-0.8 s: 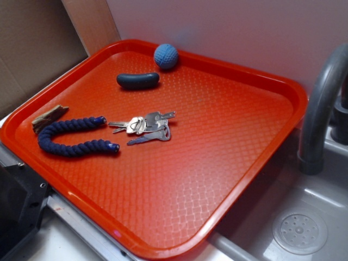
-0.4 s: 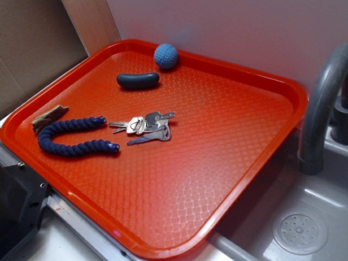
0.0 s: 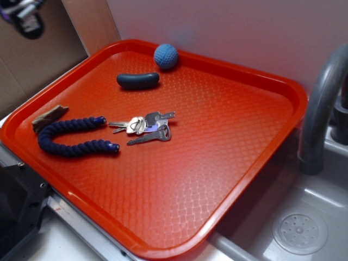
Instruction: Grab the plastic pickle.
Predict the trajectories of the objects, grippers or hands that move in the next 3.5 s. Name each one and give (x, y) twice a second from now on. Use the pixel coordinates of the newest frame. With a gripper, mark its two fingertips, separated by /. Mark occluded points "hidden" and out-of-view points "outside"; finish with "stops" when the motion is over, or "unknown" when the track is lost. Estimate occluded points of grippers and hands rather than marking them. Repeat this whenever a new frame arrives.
dark green plastic pickle: (138, 81) (138, 81) (138, 81) (141, 79) (146, 76) (147, 75) (104, 66) (61, 58)
robot's right gripper: (27, 17)/(43, 27) (95, 51)/(103, 66) (123, 80)/(128, 96) (140, 84)/(143, 103) (140, 88)/(143, 102) (139, 91)/(141, 103) (98, 99)/(101, 108) (44, 55)/(60, 53)

